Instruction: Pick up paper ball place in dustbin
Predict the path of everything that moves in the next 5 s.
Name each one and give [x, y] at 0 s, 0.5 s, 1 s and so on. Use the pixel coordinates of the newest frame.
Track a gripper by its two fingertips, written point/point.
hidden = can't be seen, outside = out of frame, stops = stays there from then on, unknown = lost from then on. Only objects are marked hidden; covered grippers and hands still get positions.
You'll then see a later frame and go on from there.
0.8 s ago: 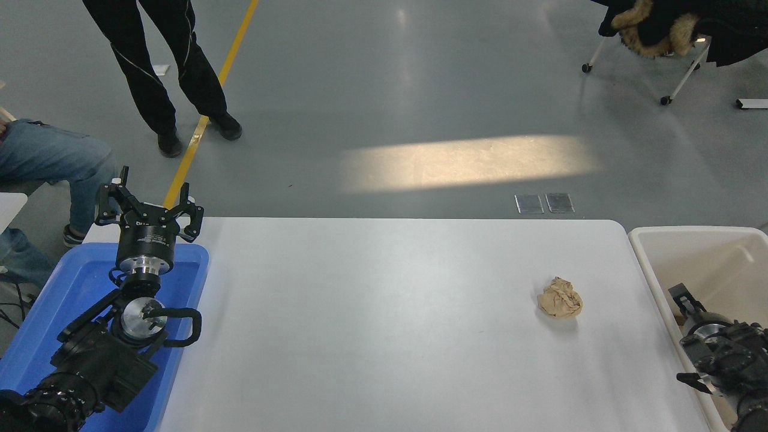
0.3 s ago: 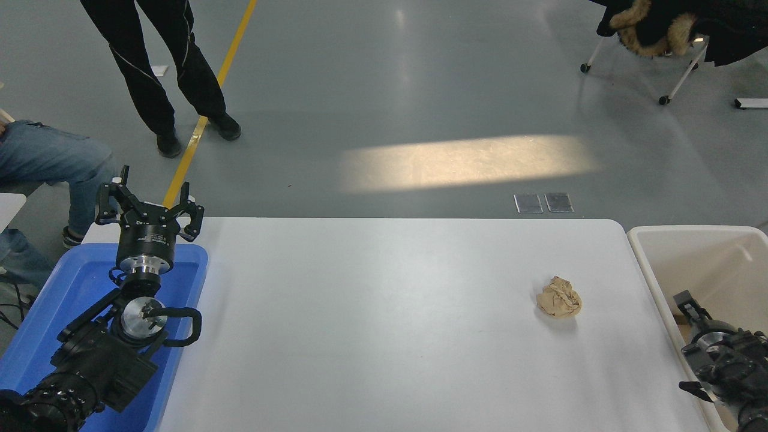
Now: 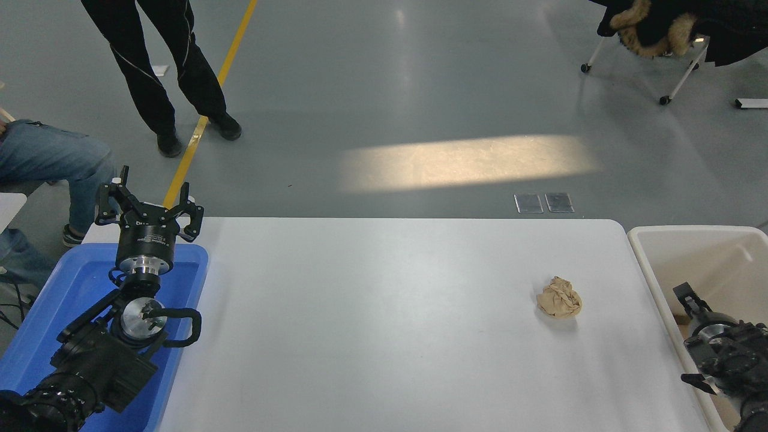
robot's right gripper: [693, 295]/[724, 336] [680, 254]/[711, 293] [582, 202]/[627, 229] [521, 240]/[583, 257] [494, 244]/[565, 258] [517, 220]/[581, 241] [522, 243]/[571, 266] [536, 278]/[580, 301] [539, 286]/[581, 306] [554, 306]/[554, 306] [553, 301]/[553, 301]

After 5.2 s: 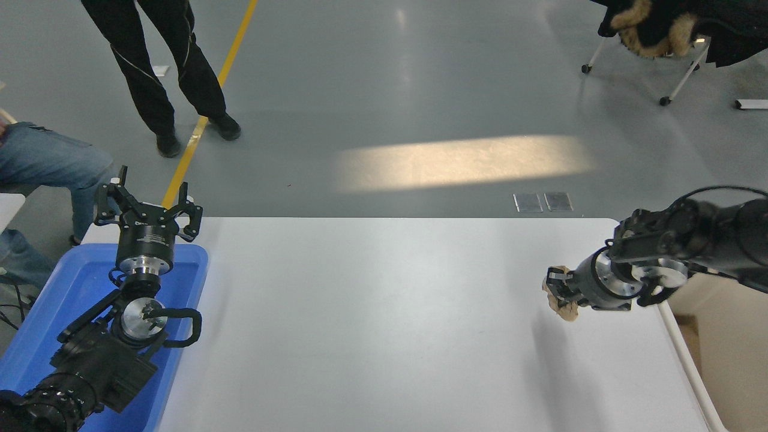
crumpled brown paper ball: [563, 293] [574, 246] [611, 230] [692, 248] [744, 293] [755, 332] hidden hidden hidden hidden hidden
robot's right gripper: [565, 300]/[565, 300] [578, 258]/[578, 258] [615, 238]/[615, 238] [700, 248]/[700, 248] [756, 304]/[756, 304] [741, 326]/outside [743, 318]/outside [688, 257]/[734, 293] [584, 243]/[644, 261] [525, 227]/[593, 239] [509, 224]/[579, 241]

